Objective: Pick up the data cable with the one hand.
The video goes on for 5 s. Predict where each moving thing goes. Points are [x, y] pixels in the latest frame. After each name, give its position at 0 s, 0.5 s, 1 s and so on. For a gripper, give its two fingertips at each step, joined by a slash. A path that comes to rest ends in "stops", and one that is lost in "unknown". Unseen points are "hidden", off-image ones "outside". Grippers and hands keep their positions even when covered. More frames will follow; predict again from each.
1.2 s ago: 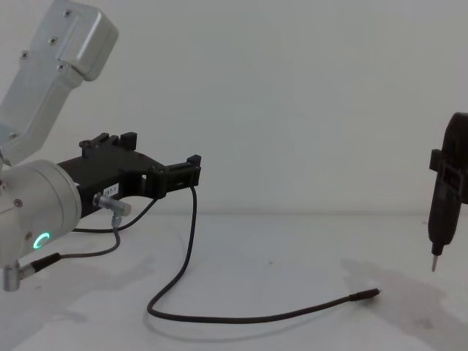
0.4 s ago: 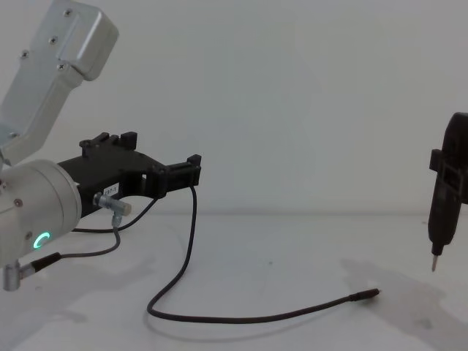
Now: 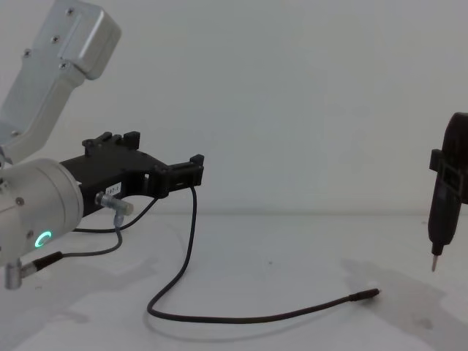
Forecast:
robot's left gripper: [139, 140]/[200, 165] [174, 136]/[230, 169] [210, 145]/[256, 192] [232, 175]/[261, 238] [238, 212]/[253, 287] [246, 239]/[264, 314] [257, 260]/[277, 332] [266, 266]/[287, 337] [269, 273]/[291, 343] [274, 280]/[293, 339] [276, 296]/[285, 322]

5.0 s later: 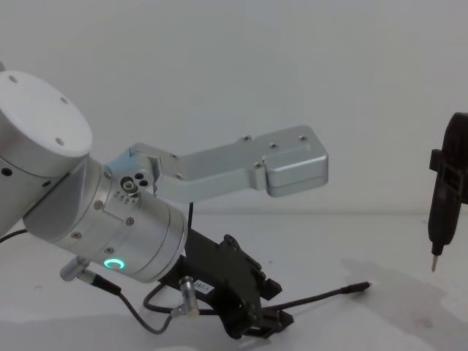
black data cable: [181, 263] [180, 258] [180, 250] [180, 242] [180, 237] [179, 233] [179, 230] stops
black test pen: [448, 188] [448, 188] [445, 159] [441, 129] [429, 129] [415, 136] [403, 142] [402, 148] [400, 153] stops
robot's left gripper: [276, 296]/[285, 322] [277, 304]/[279, 309] [277, 301]/[279, 306] [277, 278]/[278, 283] [276, 260]/[278, 265] [276, 255]/[278, 260] stops
robot's right gripper: [438, 153]/[457, 151] [438, 153]/[457, 151] [438, 144]/[457, 141] [432, 91]/[451, 90] [420, 75]/[438, 76] [407, 95]/[425, 96] [389, 108]/[407, 108] [389, 119]/[406, 119] stops

